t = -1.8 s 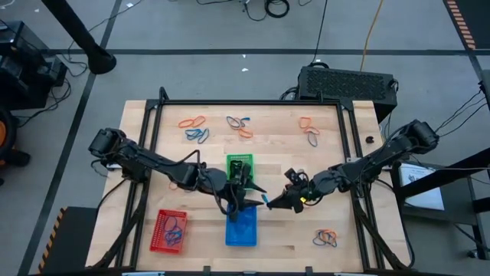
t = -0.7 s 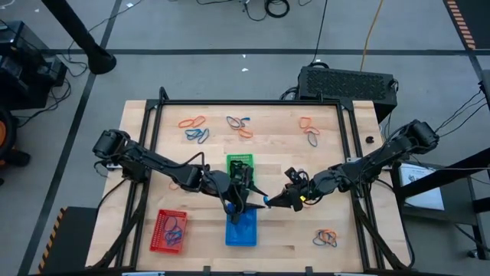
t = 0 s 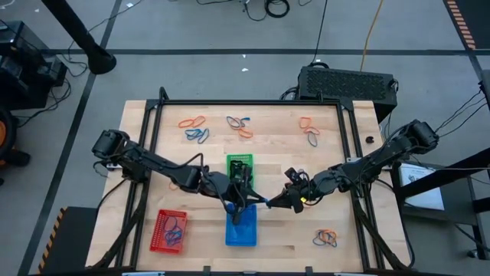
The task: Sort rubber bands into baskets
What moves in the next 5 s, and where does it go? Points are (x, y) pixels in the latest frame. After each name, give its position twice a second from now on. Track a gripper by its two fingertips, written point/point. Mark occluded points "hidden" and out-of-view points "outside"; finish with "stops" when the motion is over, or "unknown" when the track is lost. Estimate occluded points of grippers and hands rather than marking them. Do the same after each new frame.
blue rubber band: (265, 201) (262, 206) hidden hidden hidden (173, 234) (172, 235) stops
robot's left gripper: (267, 201)/(267, 201) (266, 204)/(266, 204) (239, 205)/(239, 205) (174, 223)/(174, 223) (163, 232)/(164, 233) (161, 230)/(165, 236) (177, 219)/(180, 226) (197, 157)/(201, 163) (206, 130)/(210, 133) (207, 133)/(212, 137) (209, 133)/(209, 133)
robot's right gripper: (267, 204)/(267, 204) (267, 205)/(267, 204) (268, 210)/(267, 205) (266, 203)/(265, 198) (262, 194)/(262, 189) (261, 191)/(261, 186) (261, 188)/(260, 183) (261, 189)/(261, 184) (264, 196)/(265, 192) stops

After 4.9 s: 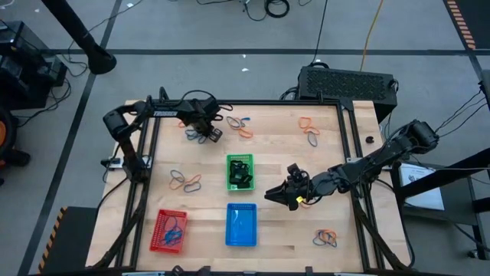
blue rubber band: (204, 136) hidden hidden hidden hidden hidden hidden hidden hidden hidden (175, 222)
robot's left gripper: (208, 133)/(209, 134) (215, 138)/(215, 138) (210, 186)/(210, 186) (178, 230)/(178, 230) (174, 235)/(174, 235) (172, 229)/(172, 230) (169, 223)/(170, 228) (163, 222)/(166, 232) (183, 187)/(188, 196) (179, 174)/(185, 180) (178, 173)/(185, 178)
robot's right gripper: (265, 197)/(266, 193) (267, 201)/(268, 197) (268, 206)/(270, 201) (263, 191)/(265, 186) (259, 177)/(261, 175) (268, 148)/(273, 147) (302, 135)/(310, 133) (306, 135)/(314, 133) (299, 139)/(307, 137) (298, 145)/(306, 142) (296, 148)/(304, 146)

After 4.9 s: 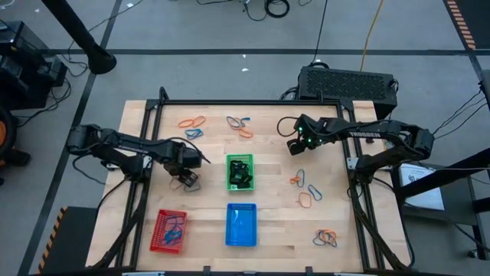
blue rubber band: (178, 176) (178, 176) hidden (187, 200) (175, 223) hidden hidden hidden hidden (174, 229) (174, 229)
blue rubber band: (300, 178) (300, 178) (300, 178) (300, 178) (300, 178) (300, 178) (300, 178) (301, 178) (295, 176) (280, 173) (271, 183)
robot's left gripper: (178, 173)/(185, 178) (185, 176)/(187, 177) (203, 171)/(203, 171) (181, 215)/(181, 215) (170, 233)/(170, 233) (173, 232)/(173, 232) (176, 228)/(176, 230) (167, 229)/(170, 236) (189, 220)/(191, 228) (238, 201)/(238, 208) (262, 191)/(262, 196)
robot's right gripper: (296, 148)/(304, 145) (296, 148)/(304, 145) (296, 148)/(303, 146) (294, 155)/(301, 152) (296, 164)/(303, 160) (299, 170)/(307, 166) (298, 170)/(306, 167) (298, 176)/(304, 173) (295, 169)/(295, 169) (277, 171)/(277, 171) (267, 178)/(267, 178)

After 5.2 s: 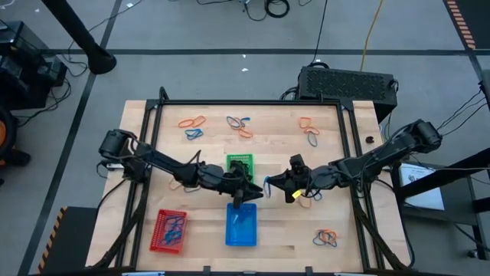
blue rubber band: (267, 187) (267, 180) (267, 179) (267, 177) (267, 177) (264, 186) (230, 218) hidden hidden hidden hidden
robot's left gripper: (263, 191)/(264, 196) (265, 184)/(266, 190) (266, 177)/(267, 183) (266, 175)/(267, 179) (266, 176)/(266, 176) (266, 184)/(266, 184) (235, 224)/(235, 224) (174, 234)/(174, 234) (170, 230)/(170, 231) (169, 228)/(170, 235) (176, 234)/(176, 242)
robot's right gripper: (267, 180)/(267, 180) (267, 177)/(267, 177) (267, 174)/(267, 174) (267, 173)/(267, 173) (267, 175)/(267, 175) (273, 201)/(274, 198) (305, 244)/(307, 240) (332, 255)/(337, 251) (343, 252)/(347, 247) (339, 250)/(342, 243) (331, 249)/(336, 243)

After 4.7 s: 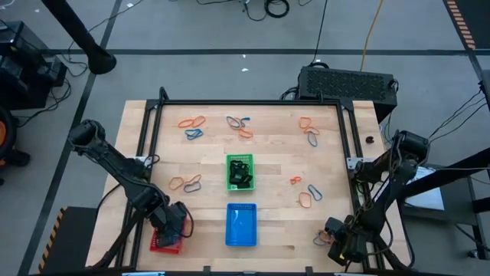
blue rubber band: (329, 240) (329, 240) (324, 240) (320, 241) (301, 227) (295, 225) (290, 220) (288, 218) (268, 213) hidden (179, 232)
robot's left gripper: (168, 229)/(168, 237) (186, 234)/(187, 241) (235, 206)/(235, 213) (264, 205)/(262, 211) (296, 219)/(296, 222) (296, 225)/(295, 229) (291, 230)/(289, 233) (291, 231)/(291, 231) (275, 229)/(275, 230) (204, 204)/(204, 204) (172, 227)/(172, 227)
robot's right gripper: (336, 251)/(340, 244) (331, 247)/(334, 243) (333, 256)/(333, 255) (325, 250)/(325, 250) (304, 236)/(304, 236) (293, 225)/(293, 224) (292, 223)/(292, 223) (292, 224)/(292, 222) (293, 225)/(292, 220) (282, 203)/(283, 198) (275, 184)/(277, 180)

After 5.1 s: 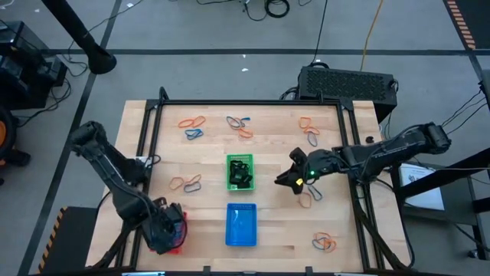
blue rubber band: (193, 133) (193, 133) (193, 133) hidden (193, 133) (193, 133) (193, 133) (195, 138) (196, 174) (185, 209) (177, 229)
robot's left gripper: (174, 231)/(174, 231) (169, 227)/(169, 231) (179, 211)/(181, 219) (188, 140)/(193, 146) (184, 130)/(190, 134) (185, 131)/(191, 135) (190, 129)/(190, 129) (190, 138)/(190, 138) (191, 176)/(191, 176) (179, 217)/(179, 217) (164, 234)/(164, 234)
robot's right gripper: (275, 182)/(277, 178) (276, 183)/(279, 180) (278, 184)/(280, 181) (279, 186)/(281, 183) (280, 190)/(283, 188) (282, 195)/(285, 193) (283, 206)/(286, 204) (282, 207)/(286, 205) (279, 189)/(283, 186) (283, 152)/(288, 151) (267, 139)/(271, 137)

